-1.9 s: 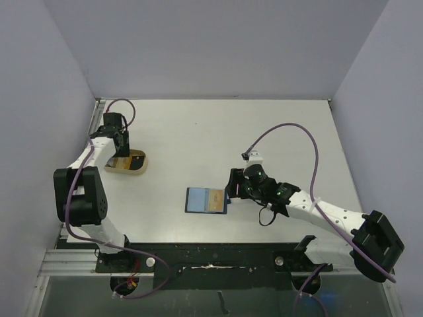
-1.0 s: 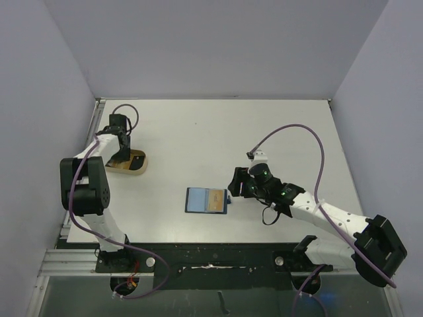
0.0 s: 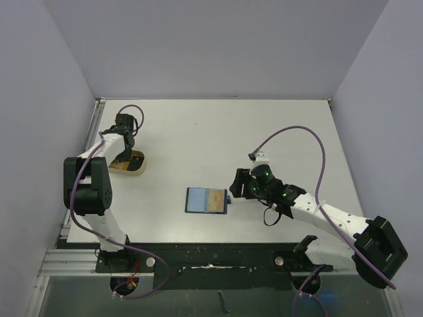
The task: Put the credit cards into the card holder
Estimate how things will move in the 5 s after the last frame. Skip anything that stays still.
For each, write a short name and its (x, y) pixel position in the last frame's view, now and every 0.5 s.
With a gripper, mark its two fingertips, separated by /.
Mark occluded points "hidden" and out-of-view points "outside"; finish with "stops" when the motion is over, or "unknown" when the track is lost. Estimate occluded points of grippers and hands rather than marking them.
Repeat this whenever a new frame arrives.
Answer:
robot's left gripper: (108, 159)/(118, 161) (111, 159)/(125, 161) (111, 162)/(124, 165) (109, 162)/(117, 164) (112, 163)/(112, 163) (118, 158)/(118, 158) (109, 158)/(124, 160) (105, 158)/(121, 162) (106, 160)/(115, 162) (108, 161)/(111, 162) (110, 160)/(112, 161)

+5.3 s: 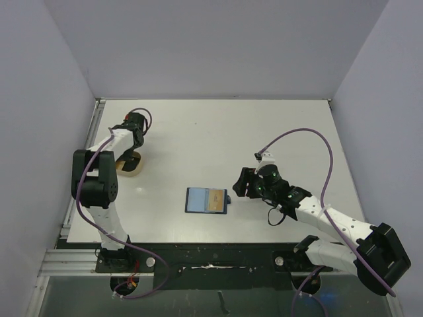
gold credit card: (120, 162) (120, 162) (120, 162) (120, 162) (120, 162) (120, 162) (120, 162) (120, 162) hidden hidden (178, 146)
robot's left gripper: (112, 159)/(114, 160) (111, 159)/(112, 160) (111, 158)/(112, 158) (110, 158)/(111, 158) (110, 158)/(111, 158) (114, 158)/(114, 158) (115, 158)/(115, 158) (118, 160)/(118, 160) (119, 156)/(119, 156) (142, 144)/(142, 144) (177, 153)/(177, 153)
robot's right gripper: (234, 187)/(245, 187) (234, 187)/(245, 187) (234, 187)/(246, 187) (234, 187)/(246, 187) (234, 187)/(246, 187) (234, 187)/(246, 187) (234, 187)/(246, 187) (234, 187)/(245, 188) (231, 188)/(242, 188) (220, 173)/(231, 173) (199, 153)/(207, 154)

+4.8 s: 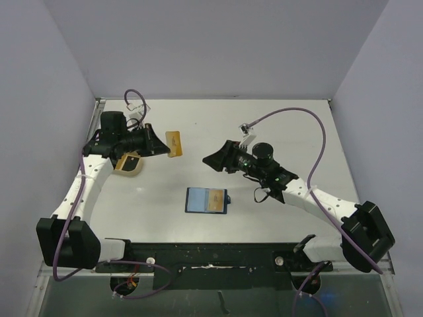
gold credit card: (174, 144) (188, 151) (190, 156) (197, 160) (206, 162) (210, 165) (210, 168) (211, 172) (212, 179) (213, 187) (213, 194)
gold credit card: (174, 144) (188, 151) (186, 154) (173, 150) (138, 142) (129, 153) (129, 157) (130, 162) stops
robot's left gripper: (170, 149)/(170, 149) (182, 157)/(182, 157) (180, 159)/(180, 159) (176, 157)/(176, 157) (136, 147)/(136, 147) (123, 162)/(123, 162) (117, 163)/(121, 164) (128, 154)/(132, 154) (170, 173)/(172, 173) (185, 196)/(185, 196) (183, 204)/(183, 204)
robot's right gripper: (204, 158)/(212, 159) (192, 152)/(196, 152) (193, 157)/(193, 157) (197, 158)/(197, 158) (210, 163)/(210, 163) (215, 167)/(215, 167) (218, 167)/(218, 167) (215, 172)/(215, 172) (212, 182)/(212, 182) (213, 193)/(213, 193) (213, 196)/(213, 196)

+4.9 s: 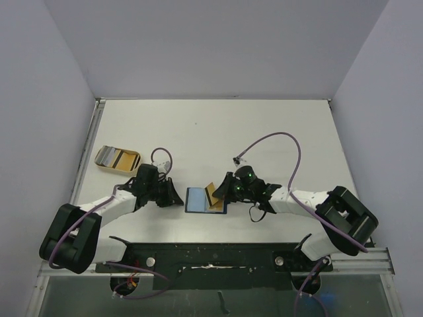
blue card holder: (207, 201) (208, 200) (209, 199) (210, 198) (211, 195) stops
robot's left gripper: (183, 203)/(183, 203) (185, 208)/(185, 208) (188, 208)/(188, 208) (189, 207)/(189, 207) (192, 207)/(192, 207) (192, 207)/(192, 207) (192, 207)/(192, 207) (193, 207)/(193, 207) (192, 206)/(192, 206) (190, 201)/(190, 201) (193, 201)/(194, 201)
robot's right gripper: (213, 195)/(213, 195) (213, 197)/(213, 197) (211, 197)/(211, 197) (212, 198)/(212, 198) (210, 196)/(210, 196) (212, 195)/(212, 195) (210, 195)/(210, 195) (209, 196)/(210, 196) (208, 193)/(214, 195) (210, 189)/(221, 190) (202, 190)/(212, 190)

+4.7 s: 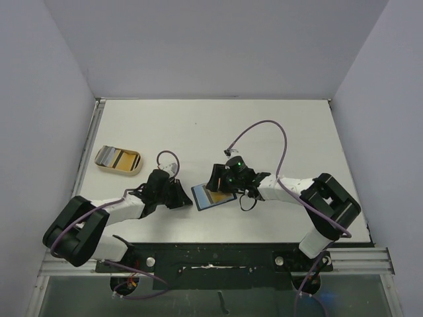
blue card holder: (213, 194) (213, 194) (214, 194) (214, 194) (215, 194) (218, 194) (225, 192) stops
robot's left gripper: (192, 203)/(192, 203) (194, 201)/(194, 201) (190, 198)/(196, 196) (187, 198)/(198, 196) (193, 197)/(202, 193) (197, 196)/(203, 192) (212, 185)/(217, 183) (216, 187)/(221, 186) (218, 183)/(223, 182) (221, 184)/(226, 183) (225, 185)/(226, 185)
robot's right gripper: (207, 187)/(218, 188) (198, 193)/(208, 193) (208, 188)/(219, 187) (224, 184)/(236, 182) (227, 187)/(232, 186) (226, 189)/(230, 189) (225, 190)/(229, 190) (229, 193)/(232, 192) (233, 188)/(238, 187) (237, 186)/(237, 186) (237, 186)/(237, 186)

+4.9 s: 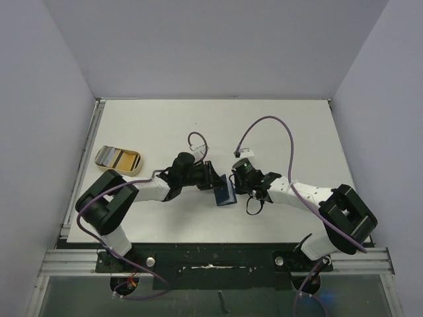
robot's right gripper: (237, 186)/(237, 186) (236, 186)/(236, 186) (229, 189)/(230, 188) (228, 189)/(229, 189) (228, 190)/(229, 190) (234, 182)/(238, 183) (230, 184)/(233, 184) (228, 188)/(230, 188) stops

